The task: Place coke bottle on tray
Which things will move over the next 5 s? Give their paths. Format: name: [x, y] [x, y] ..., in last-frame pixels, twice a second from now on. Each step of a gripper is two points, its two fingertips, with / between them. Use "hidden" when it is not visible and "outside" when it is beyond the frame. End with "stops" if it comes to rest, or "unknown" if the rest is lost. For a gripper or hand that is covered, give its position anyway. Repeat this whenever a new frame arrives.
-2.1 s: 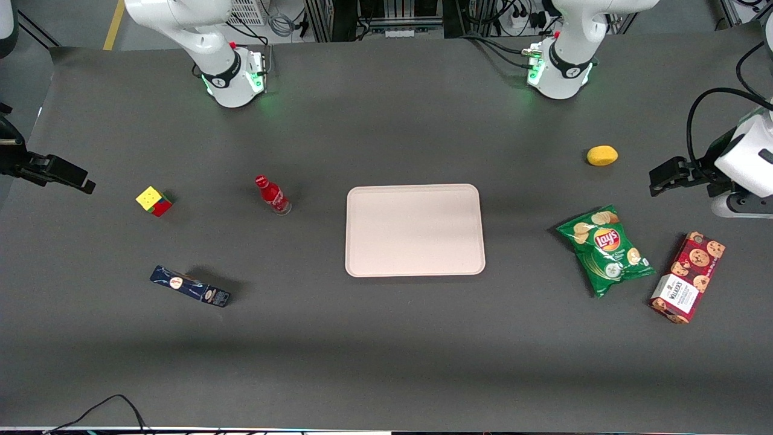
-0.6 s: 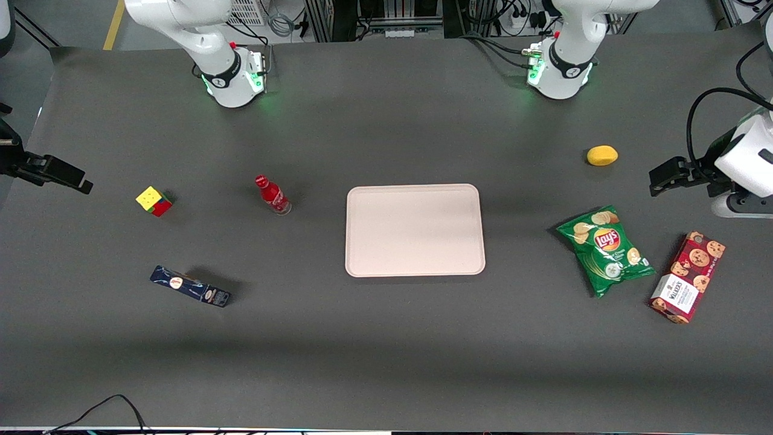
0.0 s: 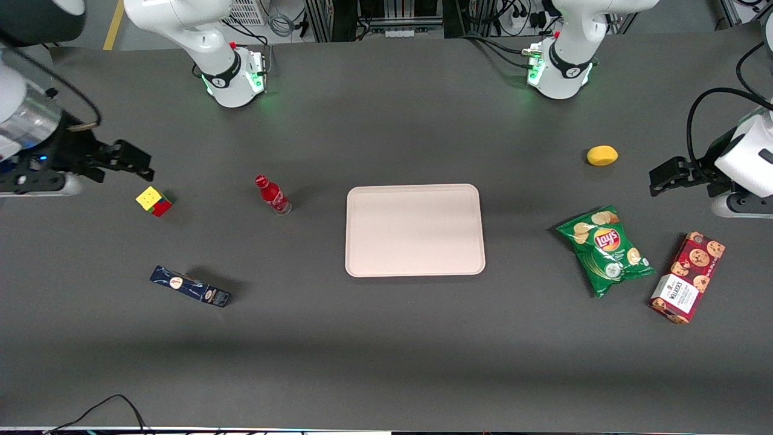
red coke bottle: [273, 195] [273, 195] [273, 195] [273, 195] [273, 195] [273, 195] [273, 195] [273, 195] [273, 195] [268, 189] [256, 177]
gripper: [106, 178]/[151, 177] [166, 160]/[213, 155] [194, 148]/[238, 142] [229, 181]/[267, 176] [242, 192]/[277, 187] [247, 189]/[281, 184] [246, 187]/[279, 182] [247, 189]/[280, 184] [249, 188]/[279, 184] [258, 188]/[273, 186] [259, 187]/[271, 185]

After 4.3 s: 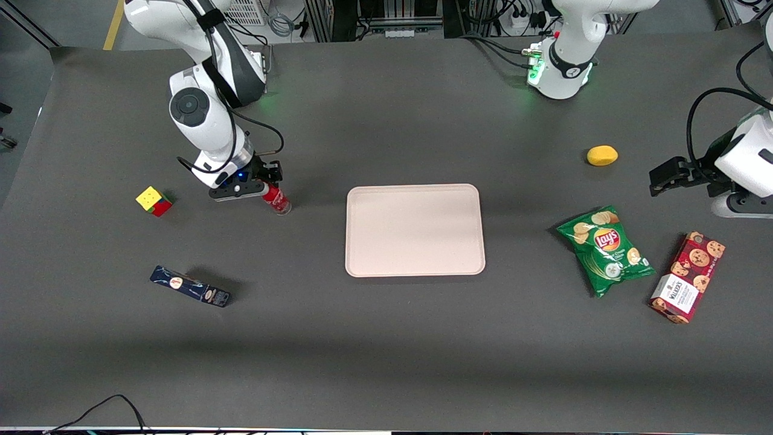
red coke bottle: [273, 195] [261, 182] [249, 170] [240, 159] [262, 152] [338, 149] [352, 179] [365, 208] [370, 216] stops
gripper: [254, 188]/[276, 185] [260, 188]/[272, 187] [250, 180]/[263, 178] [211, 140]/[227, 137] [238, 135]/[255, 133] [324, 133]/[340, 132] [350, 181]/[364, 180] [356, 199]/[369, 198] [364, 206]/[377, 205] [364, 207]/[377, 206] [354, 208]/[387, 205]

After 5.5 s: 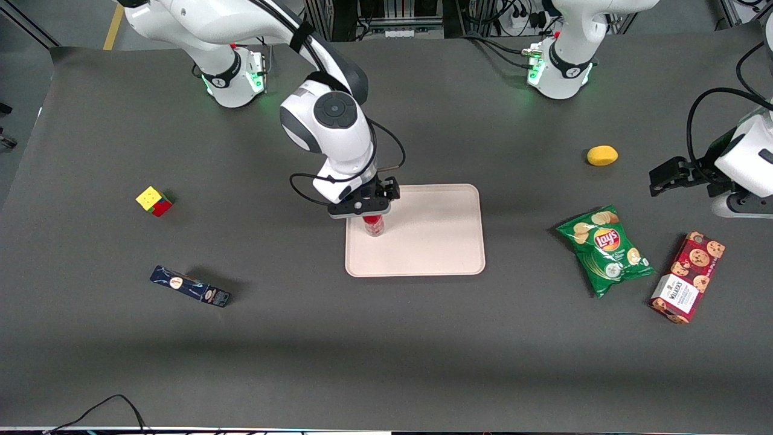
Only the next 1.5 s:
gripper: [353, 208]/[388, 205] [273, 178]/[320, 171] [115, 176]/[166, 177] [69, 178]/[116, 186]

